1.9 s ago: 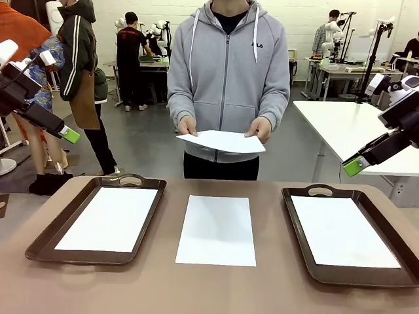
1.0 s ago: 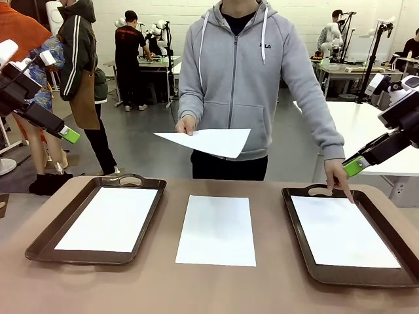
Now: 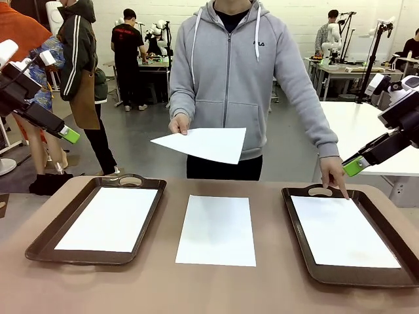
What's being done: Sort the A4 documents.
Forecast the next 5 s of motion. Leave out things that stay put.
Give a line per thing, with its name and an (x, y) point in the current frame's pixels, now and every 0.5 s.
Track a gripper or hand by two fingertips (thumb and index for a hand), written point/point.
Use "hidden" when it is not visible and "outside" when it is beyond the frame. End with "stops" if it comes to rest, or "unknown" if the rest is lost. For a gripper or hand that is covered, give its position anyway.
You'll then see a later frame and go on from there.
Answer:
robot's right gripper: (345, 169)/(345, 172) (345, 169)/(345, 172) (336, 173)/(334, 173) (296, 171)/(290, 156) (270, 161)/(264, 137) (251, 158)/(245, 133) (238, 157)/(232, 131) (231, 158)/(226, 132) (231, 156)/(229, 129) (225, 152)/(224, 135) (225, 145)/(225, 142)

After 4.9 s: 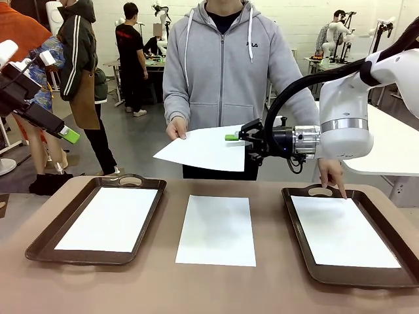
white A4 sheet: (209, 148) (207, 148) (207, 153) (210, 158) (228, 165) (257, 173) (285, 181) (307, 194) (325, 209) (344, 224) (344, 225)
hand on the left: (184, 139)/(177, 141) (185, 138)/(178, 141) (183, 137)/(177, 143) (185, 139)/(181, 147) (186, 147)/(183, 154) (184, 160)/(180, 165) (183, 172)/(178, 176) (182, 177)/(177, 181) stops
hand on the right: (325, 187)/(346, 198) (324, 187)/(346, 198) (324, 186)/(345, 197) (323, 185)/(344, 197) (324, 184)/(344, 196) (325, 183)/(345, 196) (327, 182)/(345, 196) (327, 181)/(346, 194) (328, 180)/(346, 191) (328, 179)/(346, 188) (328, 178)/(347, 187)
robot's right gripper: (225, 146)/(225, 141) (225, 143)/(225, 143) (224, 145)/(224, 145) (225, 145)/(225, 145) (225, 145)/(225, 145) (228, 145)/(228, 145) (275, 158)/(275, 158) (313, 171)/(313, 170) (327, 190)/(327, 190) (349, 204)/(349, 203) (351, 209)/(351, 209)

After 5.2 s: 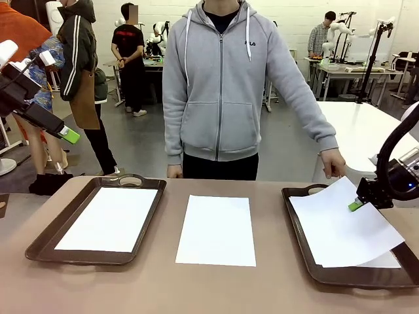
hand on the right: (329, 178)/(347, 186) (328, 177)/(348, 185) (327, 176)/(347, 184) (326, 177)/(347, 185) (326, 178)/(347, 188) (326, 178)/(347, 188) (327, 178)/(348, 188) (326, 179)/(347, 188) (326, 178)/(347, 188) (310, 167)/(326, 176) (288, 159)/(298, 165)
robot's right gripper: (351, 211)/(351, 211) (354, 217)/(354, 217) (355, 216)/(349, 212) (373, 215)/(356, 205) (382, 216)/(360, 203) (381, 216)/(359, 203) (382, 216)/(360, 203) (382, 216)/(360, 203) (382, 216)/(360, 203) (382, 216)/(360, 203) (389, 207)/(367, 197)

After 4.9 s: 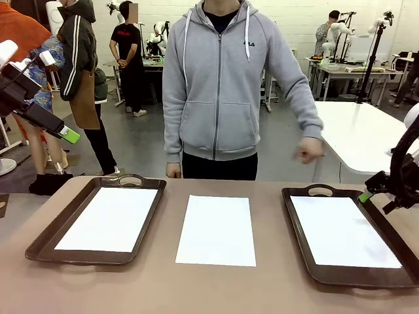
white A4 sheet: (217, 231) (217, 231) (217, 231) (217, 231) (217, 231) (217, 231) (217, 231) (217, 231) (217, 231) (221, 216) (233, 152)
hand on the left: (179, 177)/(174, 179) (180, 177)/(174, 179) (180, 177)/(174, 178) (180, 176)/(174, 178) (181, 176)/(175, 178) (181, 176)/(175, 179) (188, 167)/(188, 172) (190, 170)/(187, 176) (198, 198)/(181, 202) (192, 183)/(189, 186) (206, 143)/(197, 145)
hand on the right: (295, 157)/(305, 164) (264, 167)/(269, 170) (256, 173)/(260, 178) (257, 173)/(261, 178) (257, 174)/(259, 179) (257, 175)/(260, 181) (255, 175)/(258, 180) (244, 167)/(244, 173) (238, 166)/(235, 170) (244, 167)/(245, 175) (258, 133)/(259, 143)
robot's right gripper: (385, 212)/(363, 201) (386, 186)/(370, 182) (362, 152)/(360, 158) (342, 125)/(344, 136) (333, 128)/(332, 138) (344, 129)/(339, 135) (348, 129)/(341, 135) stops

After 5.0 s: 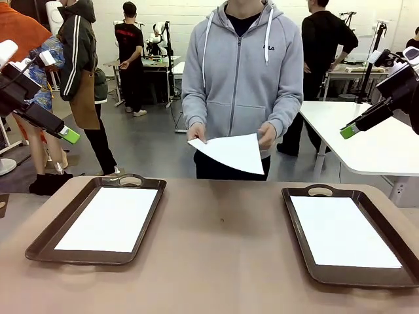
white A4 sheet: (233, 152) (229, 147) (213, 148) (209, 151) (209, 150) stops
hand on the left: (206, 143)/(197, 145) (209, 139)/(200, 142) (202, 139)/(192, 143) (194, 143)/(186, 145) (193, 142)/(185, 144) stops
hand on the right: (258, 133)/(259, 143) (253, 138)/(261, 143) (246, 139)/(252, 145) (238, 141)/(245, 146) (286, 161)/(302, 170) (335, 181)/(359, 195) (341, 183)/(365, 196) (337, 184)/(361, 198) (333, 182)/(357, 196) (333, 181)/(357, 192) (334, 179)/(358, 191)

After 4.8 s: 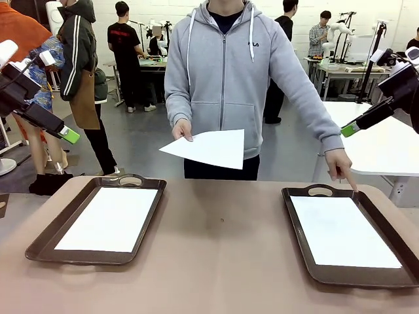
white A4 sheet: (210, 148) (212, 147) (212, 148) (212, 148) (211, 149) (210, 151) (210, 151) (211, 150) (213, 150) (213, 150) (212, 156)
robot's right gripper: (351, 129)/(343, 134) (320, 142)/(311, 134) (286, 161)/(276, 142) (262, 167)/(255, 143) (247, 163)/(241, 138) (237, 165)/(232, 140) (231, 162)/(228, 136) (228, 157)/(227, 140) (231, 150)/(231, 146) (232, 148)/(232, 148) (231, 152)/(231, 151)

